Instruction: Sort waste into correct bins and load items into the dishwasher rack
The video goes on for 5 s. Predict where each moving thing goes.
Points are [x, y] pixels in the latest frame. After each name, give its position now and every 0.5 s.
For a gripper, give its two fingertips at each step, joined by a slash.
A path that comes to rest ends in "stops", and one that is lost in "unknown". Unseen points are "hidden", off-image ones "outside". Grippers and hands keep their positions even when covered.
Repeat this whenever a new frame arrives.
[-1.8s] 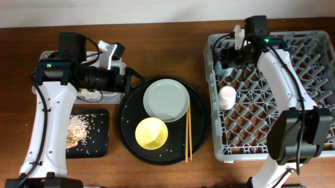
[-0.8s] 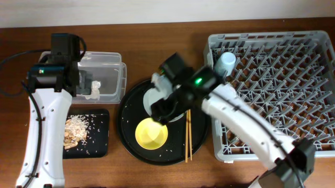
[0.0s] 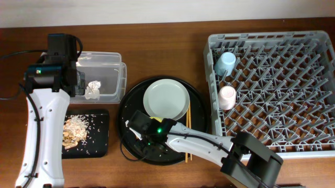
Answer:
yellow bowl: [152, 132] [151, 102] [254, 34] [254, 45] [253, 55] stops
wooden chopstick: [190, 133] [190, 133] [190, 133] [190, 133] [190, 133] [190, 133] [190, 133] [190, 133] [192, 133] [193, 132] [232, 111]
wooden chopstick: [187, 135] [186, 135] [186, 135] [186, 135] [186, 135] [186, 135] [186, 135] [186, 135] [184, 135] [184, 135] [176, 134]
robot's right gripper: [141, 147]/[144, 143] [149, 109]/[149, 109] [255, 34]/[255, 34] [256, 44]/[256, 44] [280, 47]/[278, 50] [246, 50]/[255, 53] [192, 125]/[200, 123] [187, 134]/[194, 134] [191, 133]/[195, 133] [192, 132]/[193, 132] [223, 99]/[223, 99]

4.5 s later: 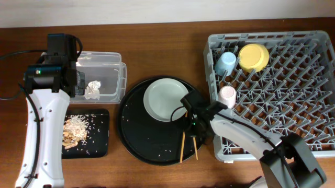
pale grey plate: [166, 100] [162, 99] [159, 98] stops
wooden chopstick: [193, 132] [232, 111] [262, 95] [258, 100] [249, 109] stops
wooden chopstick: [184, 135] [176, 134] [170, 133] [170, 133] [170, 133] [170, 133] [170, 133] [178, 129] [188, 124] [198, 119] [259, 96]
robot's right gripper: [192, 132]/[193, 132] [223, 99]/[223, 99] [260, 95]/[260, 95] [258, 98]/[258, 98] [241, 100]/[253, 102] [166, 128]/[174, 130] [167, 130]/[178, 136] [168, 130]/[178, 135] [174, 133]/[174, 134] [188, 126]/[188, 126] [257, 93]/[257, 93]

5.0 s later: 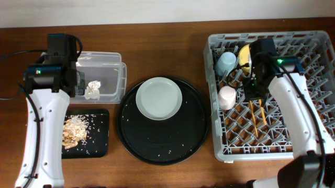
pale grey plate: [159, 98] [159, 98] [159, 98] [159, 98] [159, 98] [182, 94] [220, 86] [258, 79] [271, 77] [266, 80] [257, 83]
wooden chopstick: [259, 96] [243, 104] stops
robot's right gripper: [257, 93]/[257, 93] [249, 96]/[259, 93] [217, 77]/[227, 78] [153, 94]/[165, 90] [173, 93]/[183, 90] [178, 99]/[182, 98] [188, 85]/[189, 85] [299, 68]/[299, 68] [294, 67]/[294, 67] [289, 69]/[289, 69] [261, 68]/[267, 66]

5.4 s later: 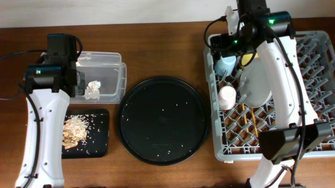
robot's left gripper: [37, 83]/[71, 85] [37, 83]/[71, 85] [37, 83]/[71, 85] [37, 82]/[71, 85] [37, 82]/[71, 85] [37, 82]/[71, 85] [26, 84]/[65, 84] [48, 128]/[86, 125] [90, 114]/[119, 118] [92, 118]/[120, 121] [91, 118]/[119, 121]
robot's right gripper: [210, 53]/[235, 48] [203, 53]/[227, 50] [261, 84]/[304, 65] [243, 115]/[277, 105] [230, 117]/[257, 112] stops

